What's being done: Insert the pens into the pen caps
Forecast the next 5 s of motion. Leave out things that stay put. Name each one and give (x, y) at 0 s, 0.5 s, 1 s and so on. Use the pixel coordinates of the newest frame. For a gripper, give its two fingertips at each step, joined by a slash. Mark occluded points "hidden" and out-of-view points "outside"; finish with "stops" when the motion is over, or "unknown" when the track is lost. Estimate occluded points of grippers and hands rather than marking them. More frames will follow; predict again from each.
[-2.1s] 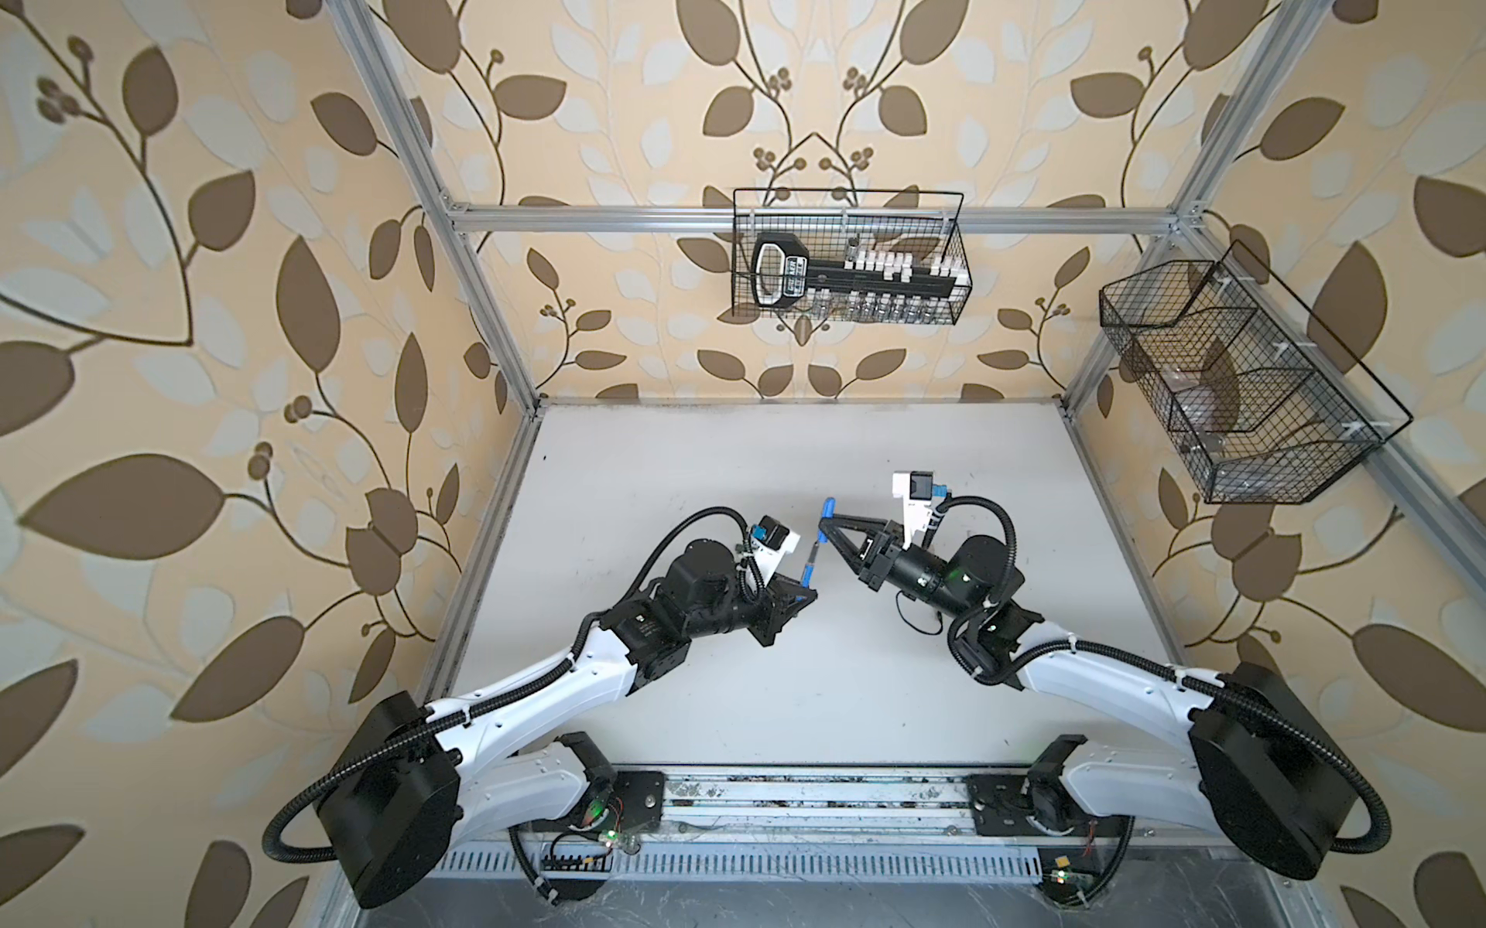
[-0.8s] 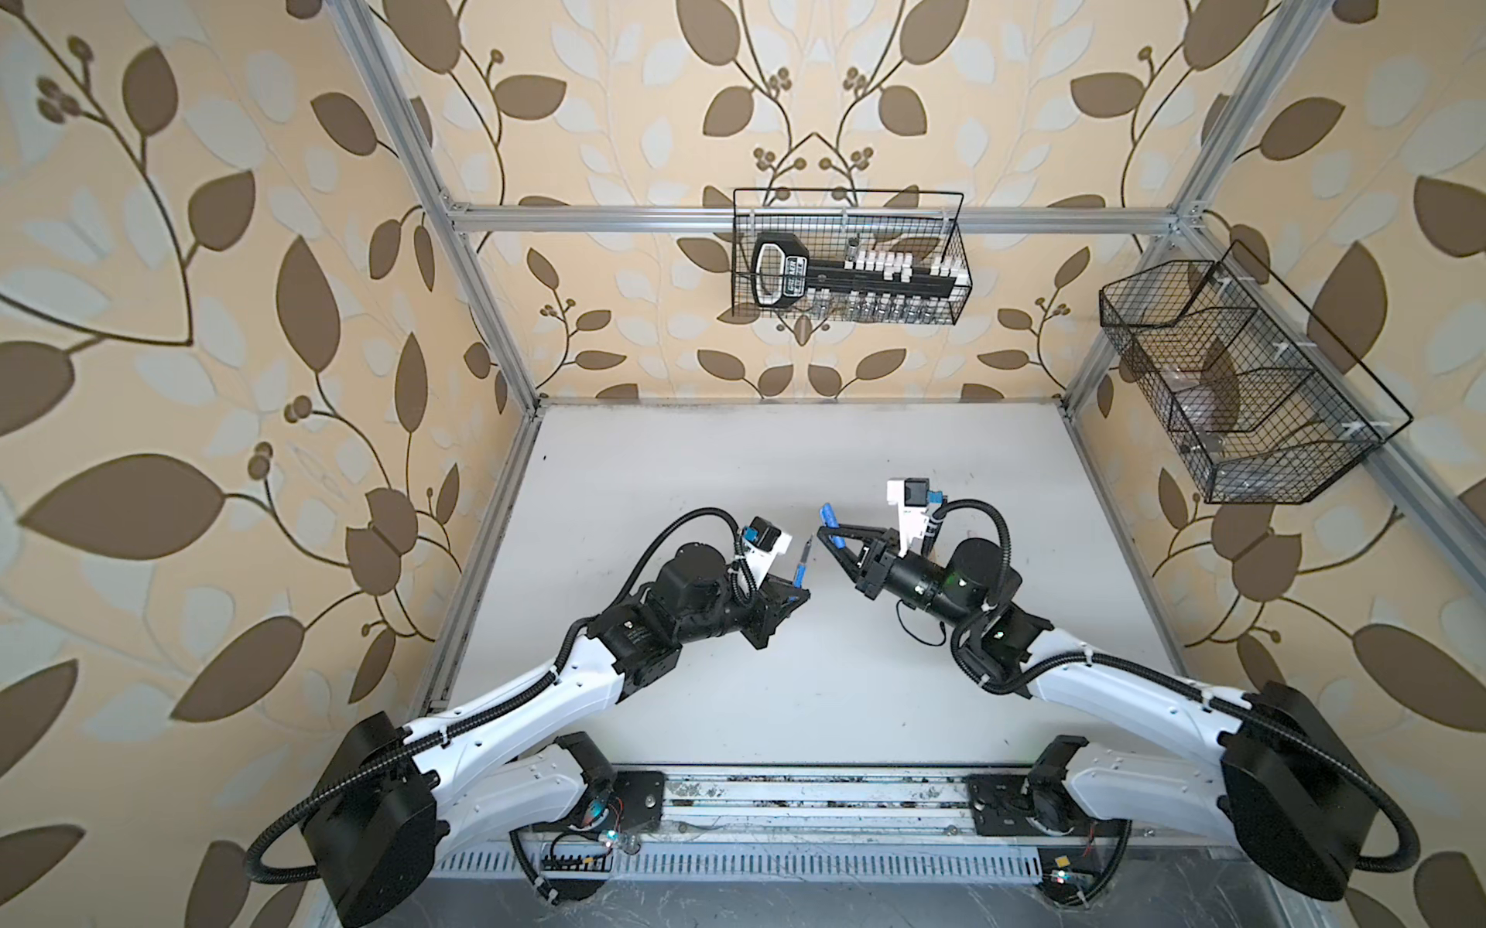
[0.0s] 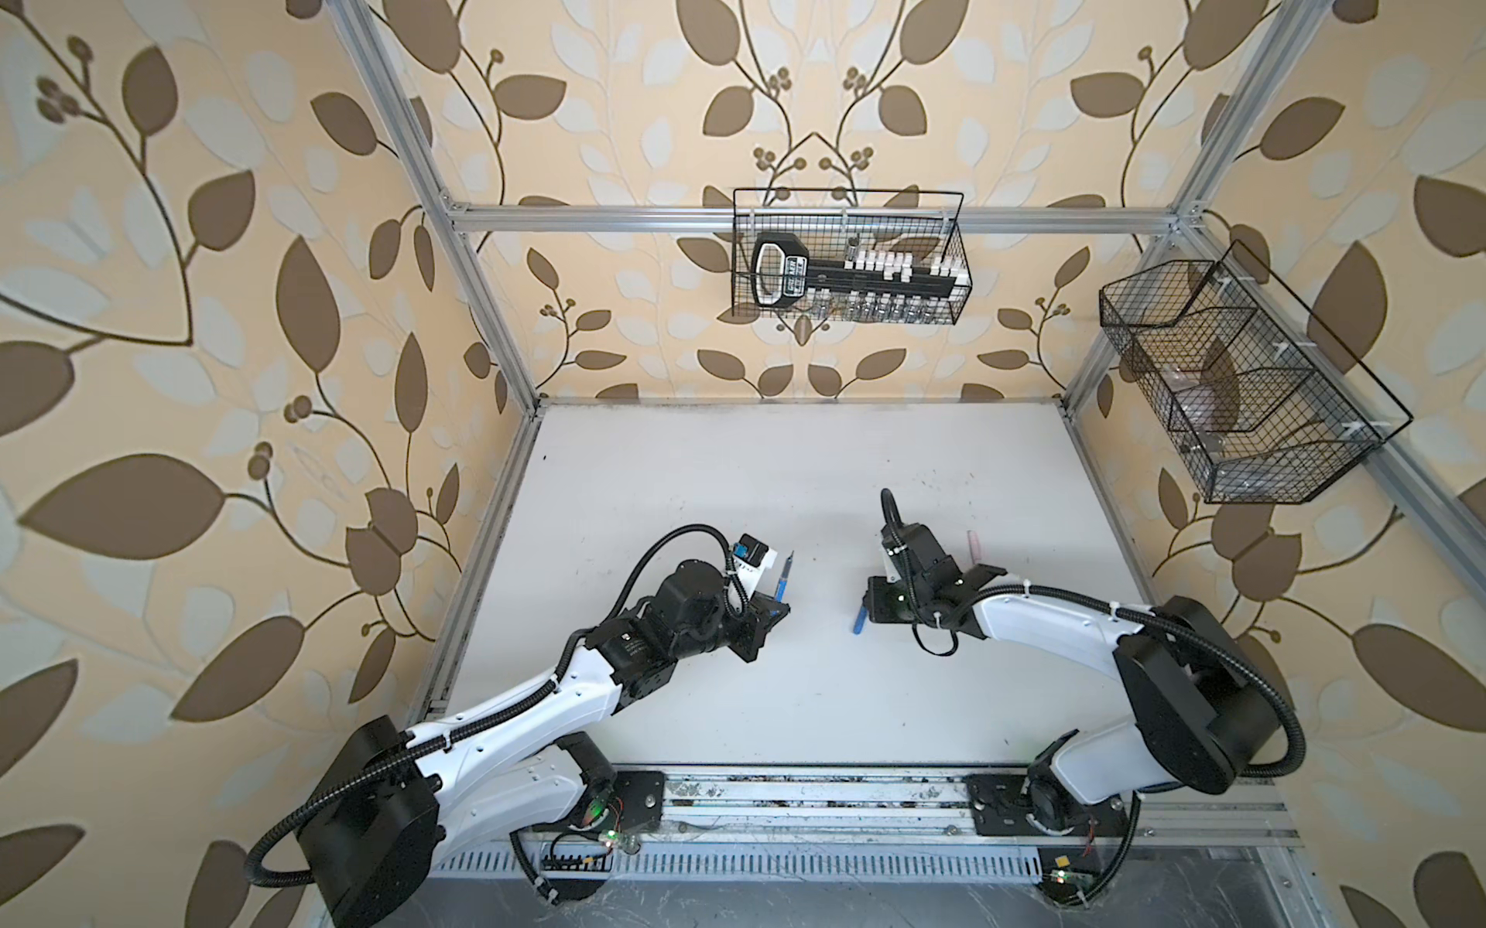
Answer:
blue pen: (783, 585) (783, 585) (782, 585) (779, 584) (776, 582) (776, 582) (776, 582) (776, 582) (779, 584) (795, 598) (810, 612)
blue pen cap: (861, 617) (866, 629) (861, 631) (857, 631) hidden hidden (854, 619) (854, 616) (858, 617) (856, 585) (848, 549)
left gripper: (776, 601)/(789, 610) (776, 601)/(789, 610) (775, 601)/(788, 610) (772, 600)/(786, 609) (771, 599)/(785, 608) (771, 599)/(784, 608) (771, 599)/(783, 608) (771, 599)/(783, 608) (773, 600)/(784, 610) (787, 613)/(799, 623) (802, 626)/(816, 637)
right gripper: (871, 587)/(866, 606) (866, 582)/(861, 603) (846, 592)/(843, 617) (828, 606)/(824, 629) (834, 633)/(831, 657) (842, 613)/(840, 635) (840, 605)/(846, 622) (839, 602)/(853, 615) (845, 608)/(860, 618) (850, 576)/(855, 585) (849, 537)/(844, 546)

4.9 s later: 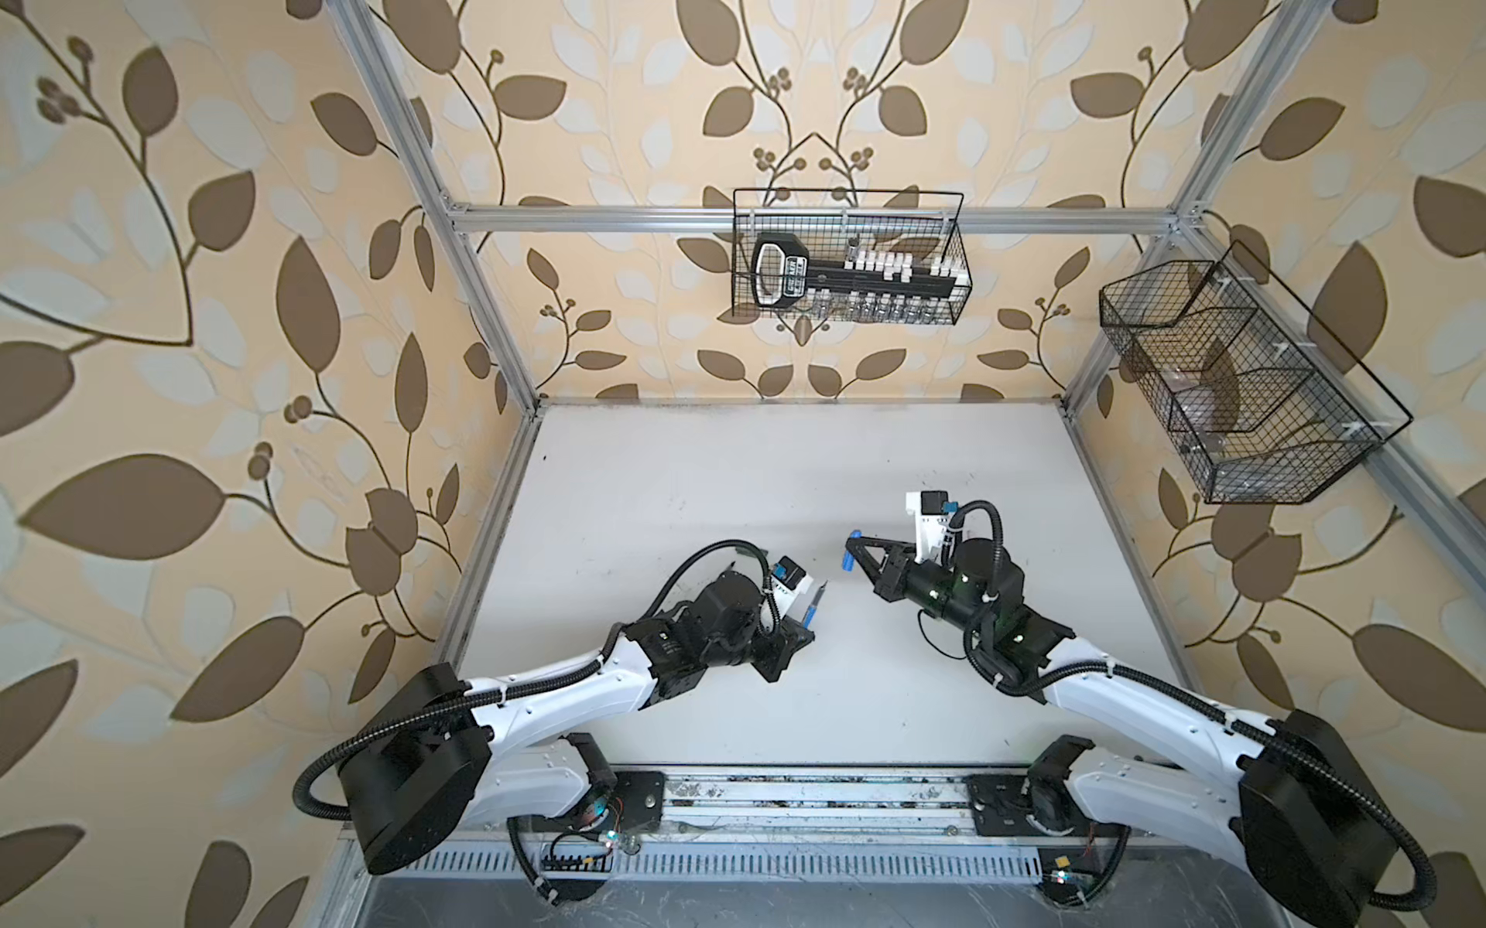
blue pen: (810, 612) (811, 612) (812, 611) (813, 610) (809, 608) (806, 608) (809, 595) (812, 583) (815, 569) stops
left gripper: (801, 626)/(815, 638) (804, 626)/(818, 635) (805, 624)/(819, 633) (806, 622)/(820, 631) (802, 622)/(816, 631) (799, 619)/(813, 629) (802, 607)/(816, 616) (805, 594)/(819, 604) (807, 584)/(821, 593) stops

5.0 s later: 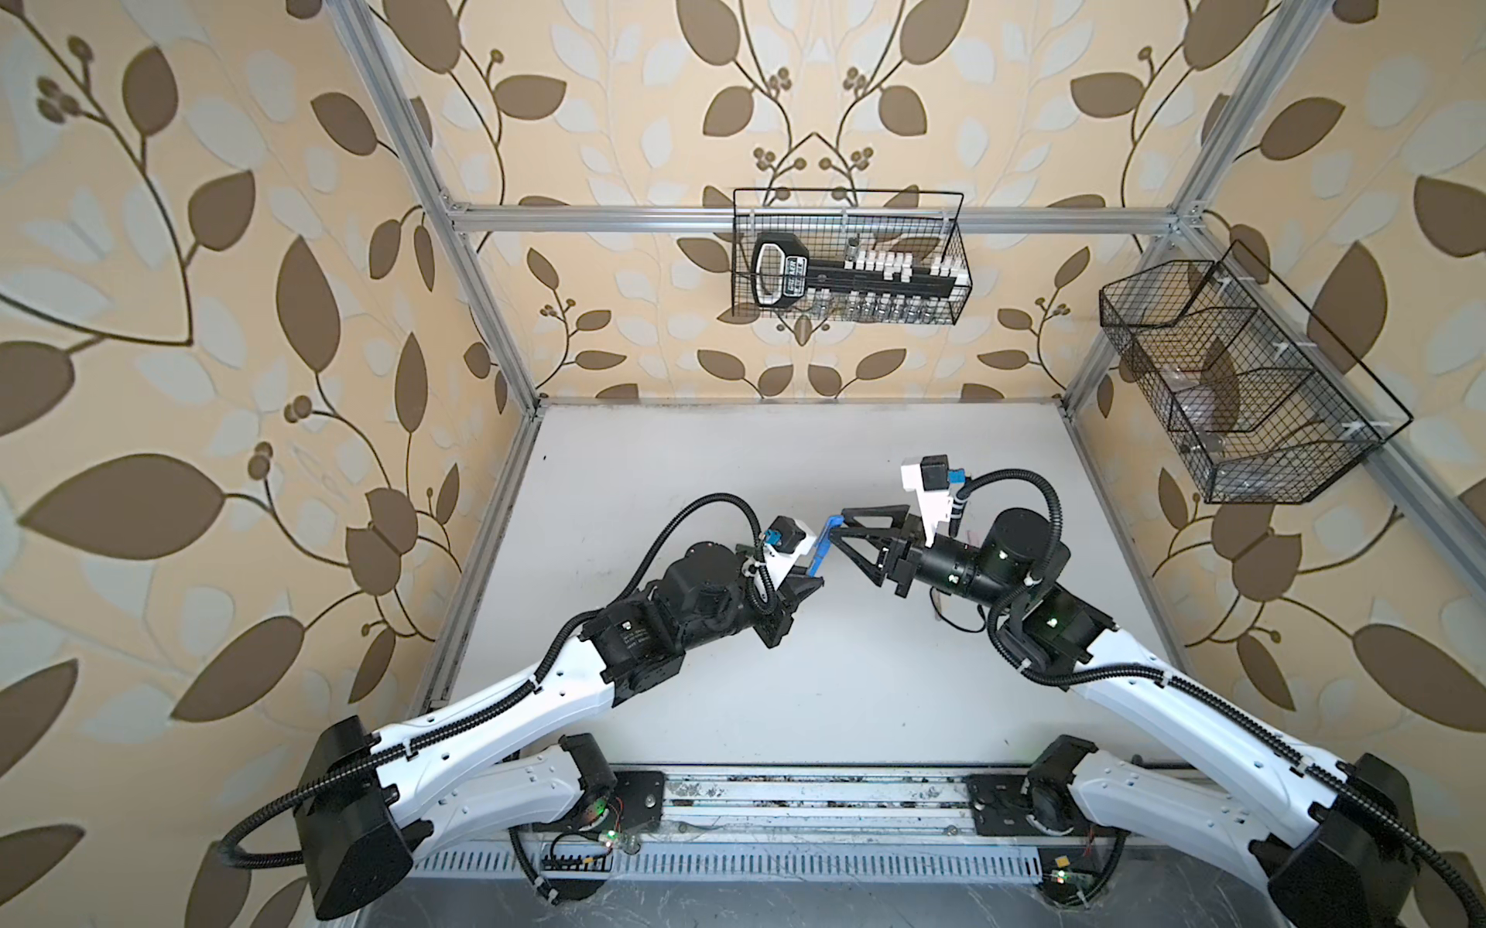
blue pen: (817, 559) (823, 554) (835, 528) (843, 516) (855, 541) (868, 575) (899, 587) stops
blue pen cap: (829, 536) (833, 532) (844, 507) (854, 497) (865, 519) (875, 550) (900, 560) (904, 564) (905, 564) (906, 564) hidden
green pen: hidden hidden hidden (710, 589) (710, 589) (710, 589) (710, 589) (710, 589) (710, 589) (710, 587) (759, 567)
left gripper: (810, 573)/(824, 582) (816, 569)/(830, 579) (826, 541)/(840, 550) (832, 526)/(848, 539) (791, 521)/(810, 531) (734, 517)/(755, 522) (719, 567)/(729, 598) (706, 587)/(725, 603) (696, 587)/(719, 601) (700, 591)/(717, 597) (751, 573)/(762, 580)
right gripper: (840, 513)/(831, 534) (835, 513)/(828, 526) (847, 489)/(840, 499) (859, 480)/(850, 490) (868, 502)/(860, 511) (878, 531)/(871, 541) (894, 547)/(900, 558) (894, 545)/(902, 557) (880, 510)/(884, 522) (868, 505)/(871, 515) (825, 543)/(828, 552)

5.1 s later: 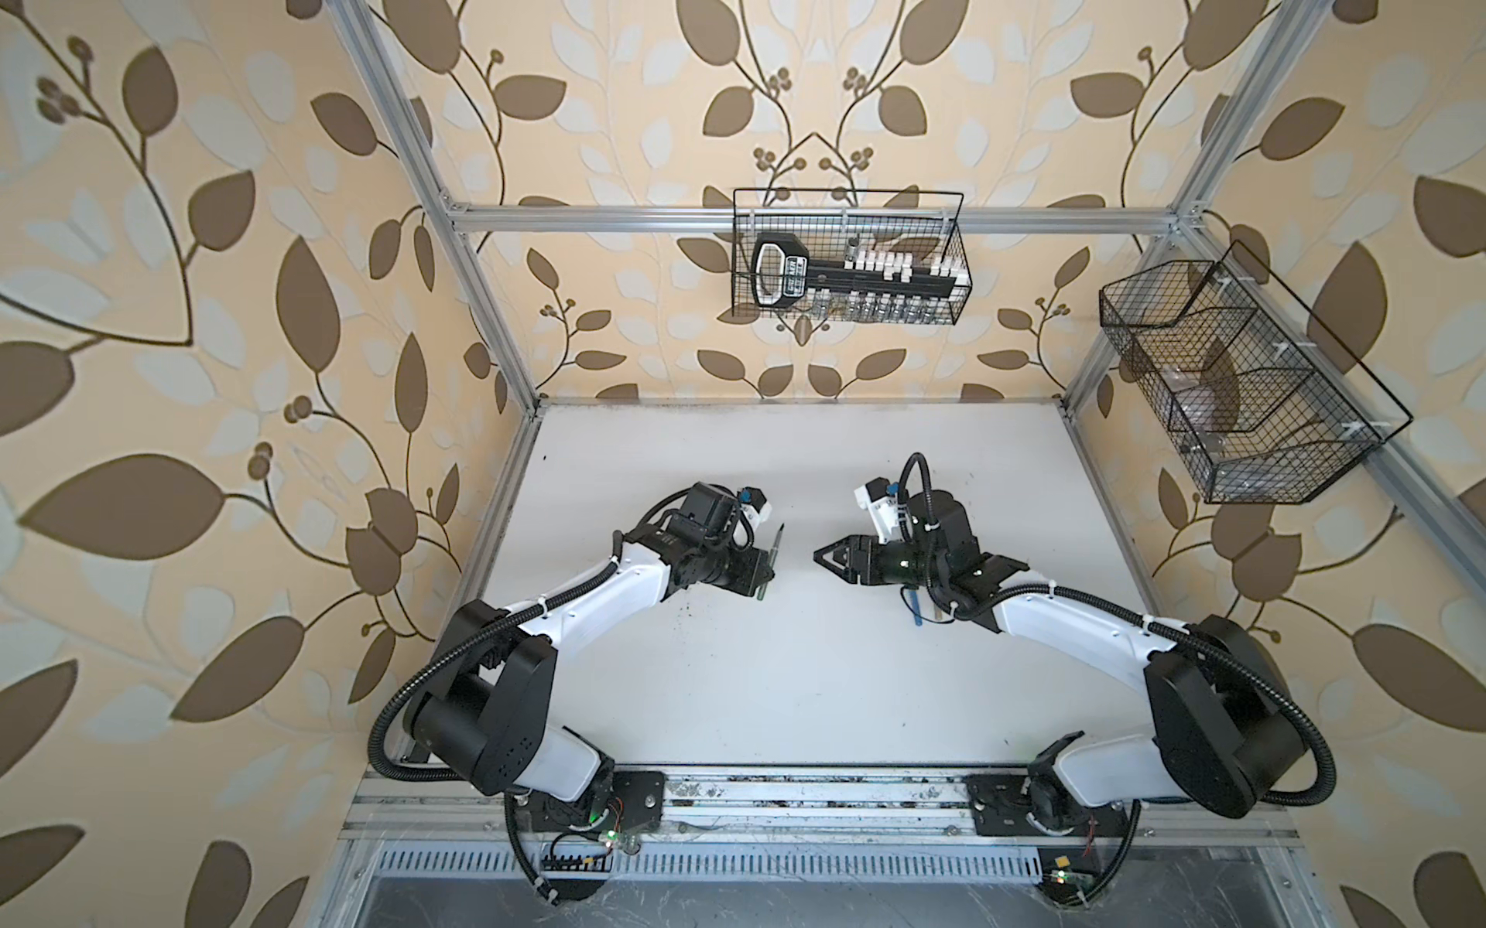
green pen: (771, 561) (803, 573) (803, 564) (796, 558) (757, 556) (712, 552) stops
green pen cap: hidden hidden hidden hidden hidden (750, 550) (750, 550) (748, 568) (773, 601) stops
left gripper: (764, 568)/(773, 575) (797, 581)/(807, 590) (802, 579)/(815, 587) (795, 578)/(809, 587) (755, 578)/(769, 585) (710, 577)/(724, 582) stops
right gripper: (815, 552)/(817, 561) (798, 553)/(799, 562) (797, 546)/(800, 555) (799, 541)/(801, 550) (780, 528)/(783, 536) (746, 516)/(750, 526) (729, 541)/(731, 554) (727, 564)/(738, 575) (762, 592)/(778, 601) stops

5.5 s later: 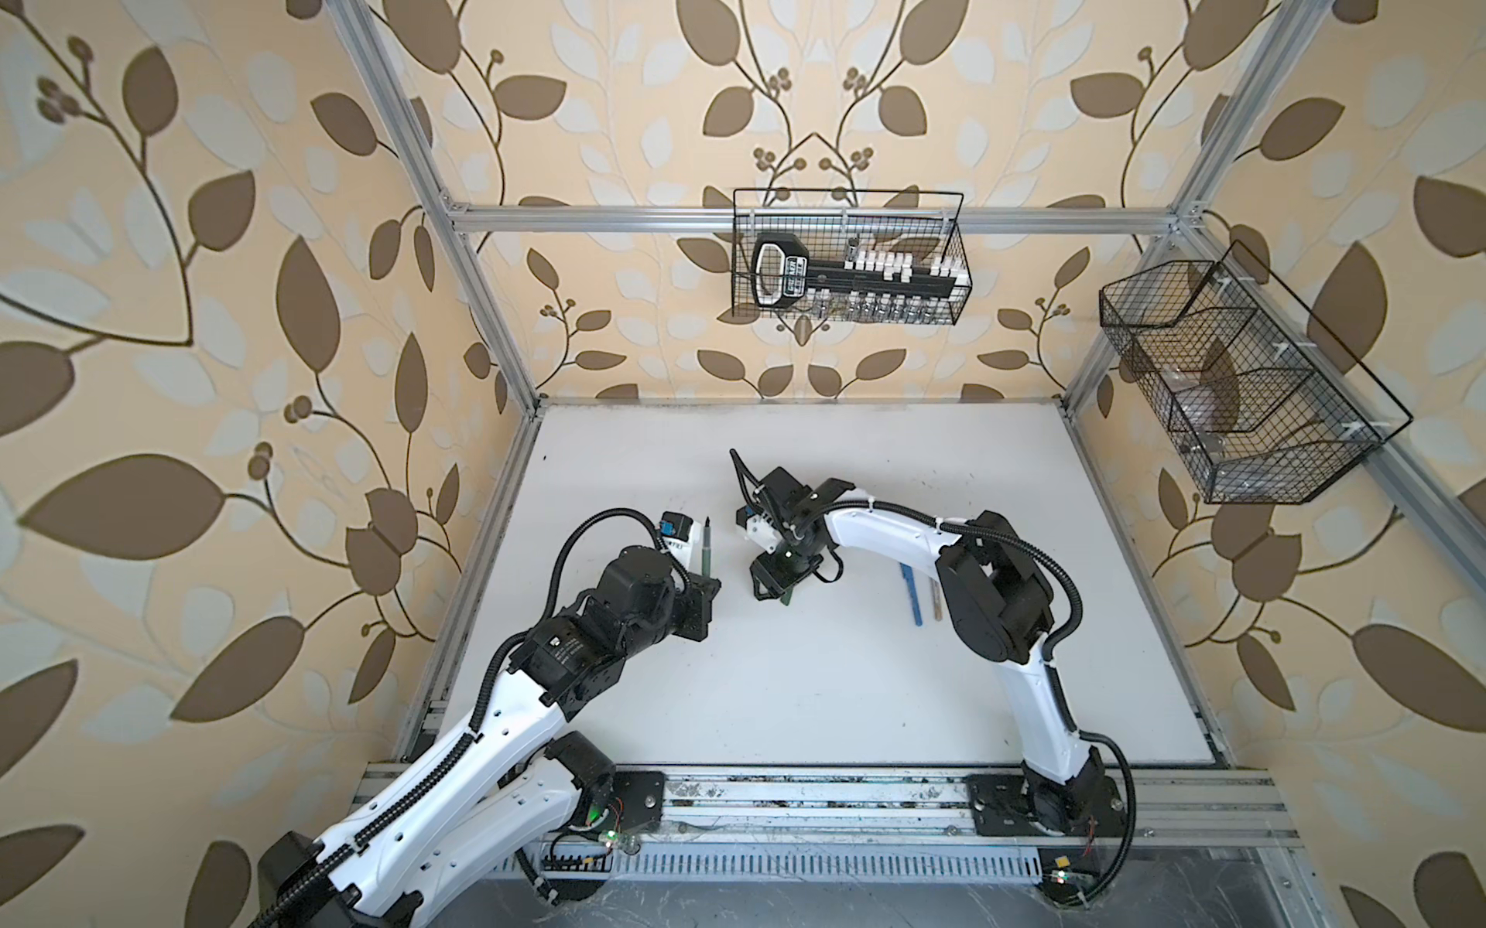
green pen: (706, 554) (706, 554) (706, 554) (706, 554) (722, 566) (729, 573) (732, 575) (735, 577) (750, 582) stops
green pen cap: (778, 592) (780, 591) (782, 590) hidden (787, 601) (783, 599) (794, 591) (806, 584) (804, 539) (785, 515) (774, 521)
left gripper: (703, 580)/(720, 585) (703, 580)/(720, 585) (703, 580)/(720, 585) (703, 580)/(720, 585) (717, 589)/(734, 596) (727, 594)/(743, 601) (729, 596)/(745, 603) (731, 598)/(747, 605) (745, 605)/(762, 611) stops
right gripper: (757, 594)/(778, 596) (753, 590)/(775, 592) (749, 586)/(772, 589) (738, 603)/(757, 608) (780, 619)/(799, 629) (769, 594)/(785, 599) (783, 587)/(796, 594) (798, 579)/(808, 590) (803, 534)/(802, 544) (785, 509)/(783, 518) (776, 514)/(774, 523)

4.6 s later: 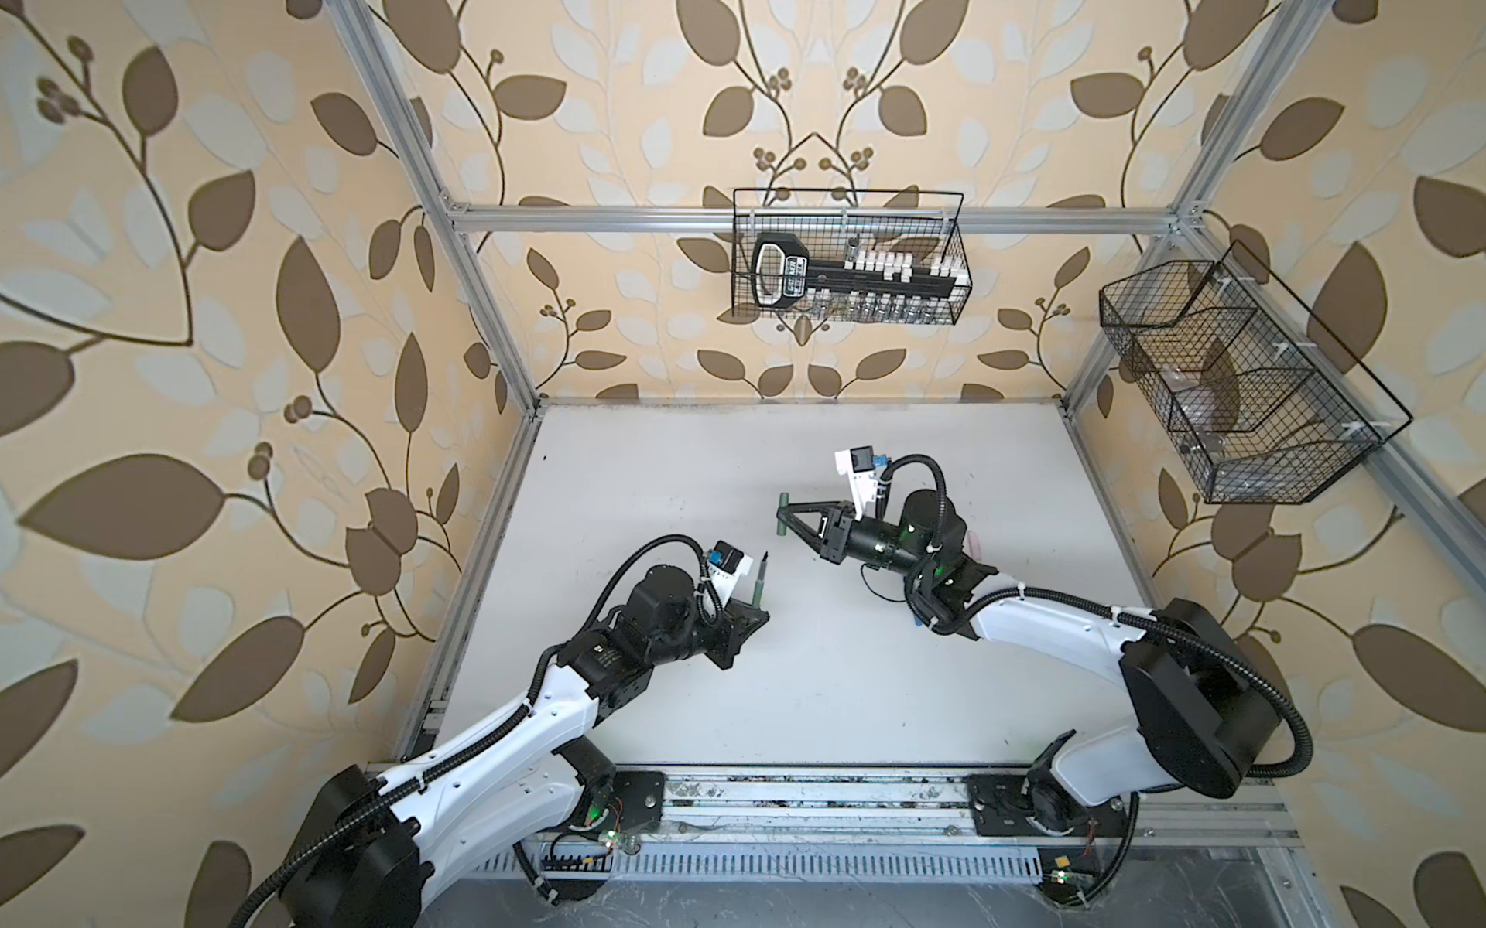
green pen cap: (783, 513) (773, 522) (767, 531) (764, 533) (765, 528) (767, 531) (768, 533) (769, 541) (769, 546) (770, 531) (767, 530)
right gripper: (783, 506)/(780, 515) (776, 515)/(773, 524) (769, 523)/(765, 531) (766, 525)/(762, 533) (767, 518)/(762, 528) (770, 520)/(764, 531) (773, 522)/(766, 533) (773, 530)/(767, 541) (773, 536)/(769, 546) (773, 521)/(769, 531) (772, 519)/(767, 528)

